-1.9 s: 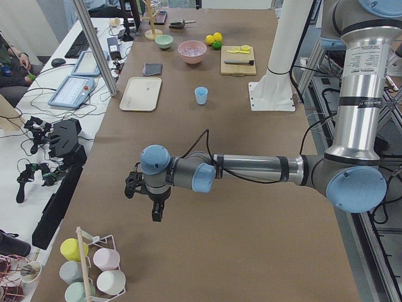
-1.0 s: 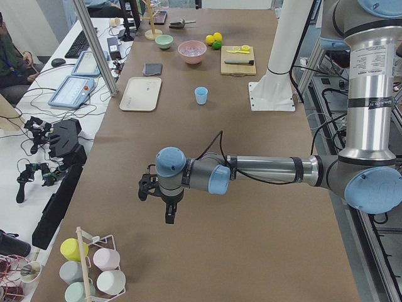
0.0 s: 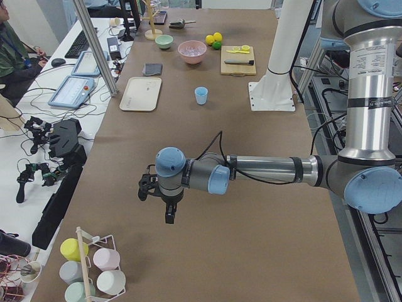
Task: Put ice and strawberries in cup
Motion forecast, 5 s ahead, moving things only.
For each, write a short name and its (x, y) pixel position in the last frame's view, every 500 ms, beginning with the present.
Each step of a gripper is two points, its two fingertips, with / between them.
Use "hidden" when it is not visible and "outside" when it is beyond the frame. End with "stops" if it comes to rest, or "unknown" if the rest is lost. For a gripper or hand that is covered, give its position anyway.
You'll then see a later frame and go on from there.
robot's right gripper: (198, 11)/(198, 6) (198, 11)/(198, 6) (198, 11)/(198, 6) (197, 11)/(197, 6) (195, 14)/(194, 10) (192, 23)/(191, 18) (191, 36)/(190, 32) (193, 47)/(192, 42) (191, 50)/(190, 44) (191, 52)/(190, 46) (191, 55)/(190, 49)

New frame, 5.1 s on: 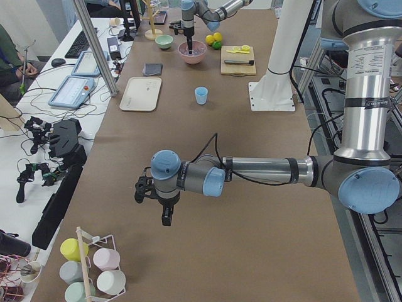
clear ice cube: hidden hidden hidden hidden (189, 55) (193, 64) (196, 72) (199, 80) (202, 86) hidden hidden
robot's right gripper: (191, 55)/(190, 50) (192, 56)/(191, 51) (192, 56)/(191, 53) (190, 54)/(190, 53) (188, 50)/(188, 49) (188, 53)/(188, 52) (194, 70)/(194, 69) (201, 83)/(201, 82) (202, 88)/(201, 87) (203, 90)/(203, 88) (200, 85)/(199, 81)

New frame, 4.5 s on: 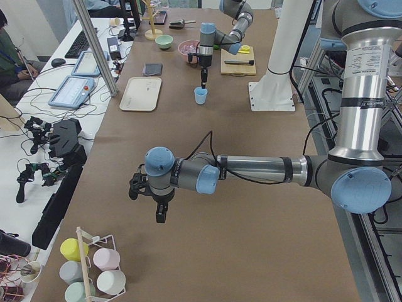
robot's left gripper: (163, 219)/(167, 197) (162, 218)/(166, 196) (162, 218)/(166, 196) (163, 218)/(167, 196) (163, 218)/(167, 196) (162, 218)/(166, 196) (161, 217)/(166, 195) (159, 214)/(163, 192) (156, 211)/(161, 190) stops
robot's right gripper: (203, 90)/(203, 87) (199, 84)/(199, 81) (189, 69)/(189, 67) (182, 57)/(182, 54) (185, 50)/(185, 45) (186, 42)/(188, 37) (187, 46)/(191, 40) (188, 50)/(192, 43) (191, 54)/(195, 48) stops

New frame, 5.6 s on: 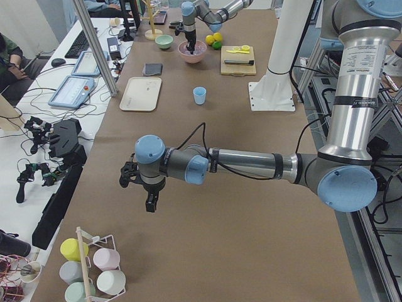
clear ice cube: (192, 53) (191, 53) (190, 53) (192, 59) (200, 80) hidden hidden hidden hidden hidden hidden
robot's left gripper: (153, 209)/(159, 188) (152, 208)/(158, 186) (152, 208)/(157, 187) (152, 208)/(157, 187) (152, 208)/(157, 187) (152, 209)/(157, 188) (152, 212)/(158, 190) (152, 211)/(158, 190) (149, 200)/(156, 180) (152, 196)/(159, 176) (165, 183)/(170, 165)
robot's right gripper: (192, 56)/(194, 52) (191, 52)/(192, 50) (189, 48)/(190, 47) (192, 61)/(193, 59) (200, 81)/(201, 80) (203, 90)/(203, 89) (203, 91)/(203, 89) (198, 87)/(199, 83) (193, 77)/(194, 74) (185, 60)/(187, 57) (184, 43)/(184, 41)

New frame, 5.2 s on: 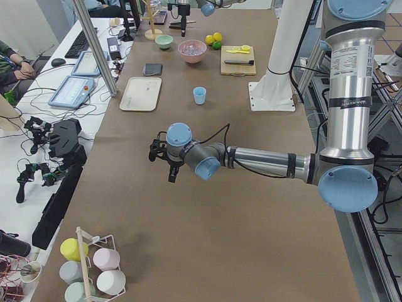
robot's left gripper: (172, 179)/(177, 161) (185, 172)/(189, 156) (189, 168)/(195, 153) (191, 170)/(197, 156) (192, 172)/(197, 159) (193, 170)/(196, 163) (194, 167)/(195, 162) (187, 153)/(189, 148) (182, 123)/(183, 118) (192, 103)/(192, 98) (202, 90)/(202, 85)
robot's right gripper: (184, 39)/(184, 36) (186, 33)/(186, 31) (186, 33)/(186, 31) (186, 34)/(186, 31) (186, 34)/(187, 31) (186, 34)/(187, 31) (186, 34)/(187, 31) (186, 34)/(187, 31) (184, 32)/(184, 29) (181, 29)/(181, 25) (182, 27)/(181, 23)

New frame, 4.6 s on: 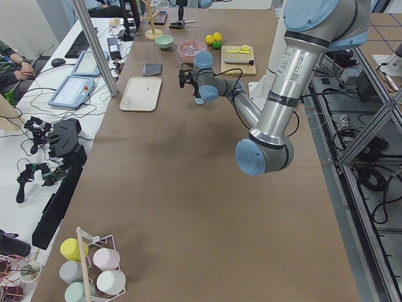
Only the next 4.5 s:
robot's left gripper: (196, 98)/(196, 93) (203, 88)/(203, 84) (201, 88)/(201, 84) (199, 91)/(199, 87) (199, 93)/(199, 84) (191, 95)/(192, 83) (175, 111)/(179, 99) (163, 136)/(166, 123) (159, 170)/(163, 156) (162, 206)/(167, 187)
robot's right gripper: (181, 28)/(181, 24) (182, 27)/(182, 23) (183, 27)/(182, 23) (183, 27)/(183, 23) (183, 27)/(183, 23) (183, 26)/(182, 22) (183, 24)/(182, 19) (185, 20)/(184, 15) (189, 13)/(187, 7) (191, 10)/(190, 5)

